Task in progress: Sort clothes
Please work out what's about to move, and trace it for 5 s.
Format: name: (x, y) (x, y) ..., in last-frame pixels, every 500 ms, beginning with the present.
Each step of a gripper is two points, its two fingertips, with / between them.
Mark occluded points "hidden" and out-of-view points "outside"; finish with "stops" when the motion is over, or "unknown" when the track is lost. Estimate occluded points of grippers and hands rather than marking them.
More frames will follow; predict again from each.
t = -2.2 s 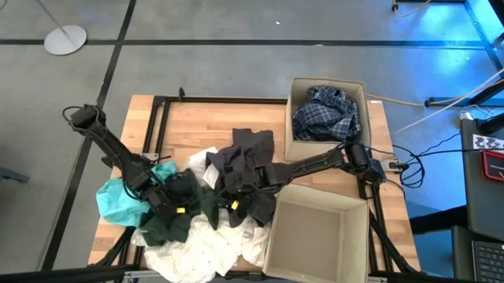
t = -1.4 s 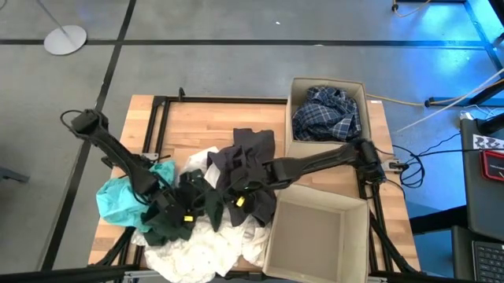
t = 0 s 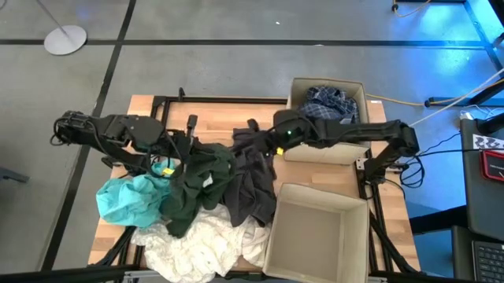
dark green garment: (197, 185) (196, 186) (207, 171) (217, 156) (228, 141) (289, 72) (338, 49) (355, 57) (326, 84) (327, 106) (328, 115)
robot's left gripper: (218, 156)/(218, 156) (220, 161)/(220, 162) (224, 160)/(224, 162) (219, 143)/(218, 156) (194, 123)/(196, 136) (205, 135)/(207, 147) (207, 135)/(210, 147) stops
robot's right gripper: (237, 168)/(232, 151) (211, 169)/(209, 152) (205, 178)/(201, 164) (203, 164)/(203, 163) (239, 105)/(239, 105) (312, 37)/(313, 36) (370, 10)/(371, 9) (388, 9)/(390, 8) (341, 52)/(342, 51) (337, 79)/(338, 78) (337, 109)/(338, 108)

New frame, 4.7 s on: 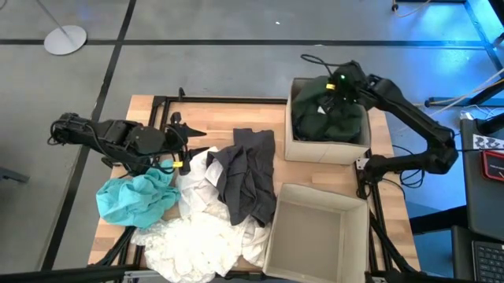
robot's left gripper: (207, 134)/(209, 147) (212, 138)/(214, 150) (212, 138)/(215, 151) (212, 138)/(215, 151) (212, 138)/(214, 151) (210, 141)/(212, 153) (208, 155)/(210, 166) (209, 163)/(211, 173) (212, 167)/(214, 176) (210, 168)/(212, 178) (209, 185)/(208, 195)
robot's right gripper: (332, 91)/(332, 90) (336, 115)/(337, 114) (336, 129)/(336, 129) (335, 130)/(342, 125) (339, 106)/(349, 99) (308, 108)/(314, 99) (268, 135)/(270, 123) (244, 166)/(243, 153) (238, 178)/(238, 166) stops

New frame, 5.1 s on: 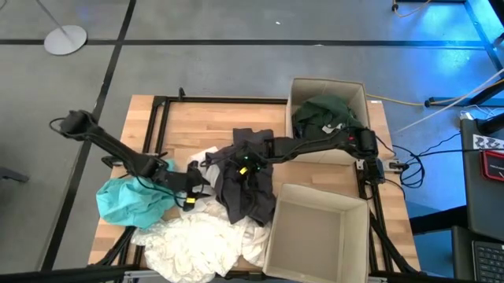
dark grey garment: (247, 175) (246, 174) (246, 174) (245, 173) (242, 172) (239, 169) (230, 156) (238, 122) (267, 65) (312, 58) (315, 74)
robot's left gripper: (212, 186)/(211, 196) (221, 177)/(221, 187) (225, 172)/(225, 182) (224, 170)/(225, 180) (225, 170)/(226, 180) (217, 164)/(218, 175) (209, 160)/(210, 170) stops
robot's right gripper: (237, 179)/(237, 168) (234, 173)/(234, 160) (232, 180)/(231, 168) (224, 181)/(225, 170) (219, 177)/(219, 173) (219, 164)/(219, 163) (225, 143)/(225, 142) (247, 97)/(247, 96) (287, 35)/(287, 34) (332, 21)/(333, 20) (336, 43)/(337, 42)

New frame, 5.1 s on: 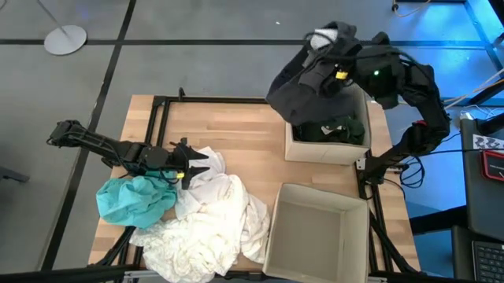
dark grey garment: (313, 78) (323, 84) (321, 94) (325, 109) stops
robot's left gripper: (209, 159)/(210, 169) (209, 158)/(210, 168) (209, 159)/(210, 169) (209, 159)/(210, 168) (209, 158)/(210, 167) (209, 158)/(210, 167) (209, 158)/(210, 168) (209, 157)/(210, 167) (209, 157)/(211, 167) (193, 145)/(196, 155) (167, 164)/(171, 173)
robot's right gripper: (338, 50)/(339, 49) (356, 60)/(357, 59) (352, 87)/(352, 87) (338, 117)/(339, 117) (337, 125)/(338, 125) (335, 125)/(339, 123) (339, 107)/(348, 103) (305, 102)/(310, 96) (272, 149)/(274, 138) (260, 171)/(261, 159) (249, 174)/(249, 162)

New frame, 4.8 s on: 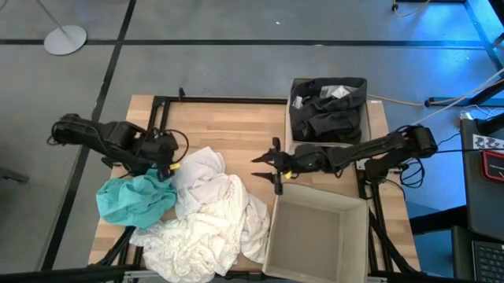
turquoise garment: (136, 197) (136, 198) (136, 200) (137, 201) (142, 200) (163, 195) (183, 190) (183, 191) (182, 193) (183, 191) (207, 167)
robot's left gripper: (172, 153)/(175, 163) (161, 172)/(166, 181) (166, 179)/(170, 188) (173, 189)/(174, 193) (186, 191)/(186, 191) (205, 163)/(205, 163) (211, 162)/(211, 162) (211, 162)/(211, 162) (213, 164)/(213, 164) (211, 159)/(210, 165) (189, 148)/(188, 160)
robot's right gripper: (251, 174)/(251, 162) (249, 175)/(249, 163) (249, 175)/(249, 163) (249, 175)/(249, 163) (249, 174)/(249, 163) (243, 163)/(243, 150) (223, 170)/(221, 151) (205, 181)/(200, 159) (191, 185)/(187, 170) (191, 171)/(191, 169) (207, 144)/(207, 143)

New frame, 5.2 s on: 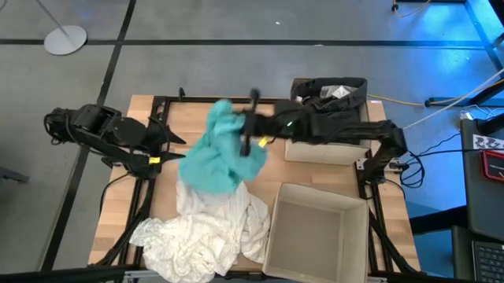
turquoise garment: (222, 153) (275, 95) (302, 81) (313, 97) (323, 113) (328, 123) stops
robot's left gripper: (186, 143)/(186, 155) (189, 139)/(190, 151) (189, 138)/(190, 150) (189, 138)/(191, 149) (191, 138)/(193, 150) (196, 141)/(197, 153) stops
robot's right gripper: (220, 118)/(220, 116) (275, 55)/(276, 54) (344, 31)/(345, 31) (344, 54)/(345, 53) (328, 95)/(329, 95) (333, 119)/(333, 119) (330, 118)/(330, 118) (328, 114)/(334, 110) (324, 110)/(328, 105) (326, 137)/(333, 131) (324, 133)/(330, 127)

